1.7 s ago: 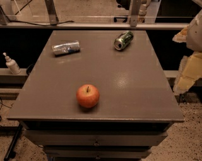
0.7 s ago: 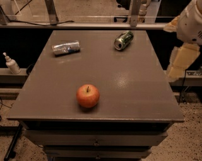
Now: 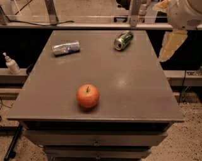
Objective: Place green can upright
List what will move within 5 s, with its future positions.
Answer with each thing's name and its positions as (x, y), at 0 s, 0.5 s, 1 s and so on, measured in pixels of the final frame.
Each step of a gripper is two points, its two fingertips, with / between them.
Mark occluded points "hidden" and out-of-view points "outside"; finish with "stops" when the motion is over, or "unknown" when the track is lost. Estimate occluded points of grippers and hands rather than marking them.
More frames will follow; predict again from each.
robot gripper: (153, 8)/(160, 60) (150, 4)/(159, 56) (148, 2)/(158, 54) (146, 3)/(158, 54) (144, 7)/(158, 55) (145, 10)/(160, 55) (141, 14)/(158, 54) (138, 17)/(156, 54) (137, 17)/(152, 54) (135, 16)/(148, 54) (132, 15)/(144, 52)

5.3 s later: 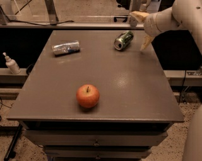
robot gripper: (130, 14)/(141, 50) (126, 15)/(139, 50) (122, 16)/(137, 50) (119, 17)/(135, 50) (118, 23)/(131, 47) (118, 29)/(130, 46) (120, 29)/(138, 52) (120, 29)/(144, 55) (116, 26)/(142, 53) (112, 24)/(138, 50) (110, 27)/(137, 52)

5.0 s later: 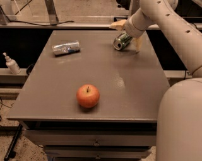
green can: (123, 40) (122, 40) (122, 41) (125, 39) (137, 34) (146, 30) (148, 27) (146, 27) (146, 31) (147, 28) (140, 29)
robot gripper: (110, 27)/(137, 52) (112, 30)/(133, 49) (113, 34)/(129, 47) (119, 34)/(130, 44) (131, 28)/(142, 41) (141, 23)/(150, 38) (144, 20)/(151, 36) (142, 20)/(149, 37) (143, 20)/(147, 40) (146, 17)/(148, 38) (142, 17)/(140, 38)

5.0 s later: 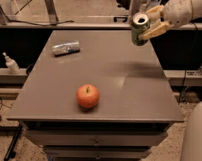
green can: (140, 29) (139, 30) (139, 36) (139, 46) (138, 53) (135, 58) (135, 62) (135, 60) stops
robot gripper: (142, 17)/(140, 38) (141, 18)/(139, 38) (141, 25)/(139, 43) (141, 36)/(139, 53) (139, 43)/(137, 60) (138, 49)/(135, 64) (137, 52)/(134, 67) (138, 53)/(134, 68) (141, 50)/(141, 75) (153, 42)/(159, 77) (177, 30)/(178, 69)

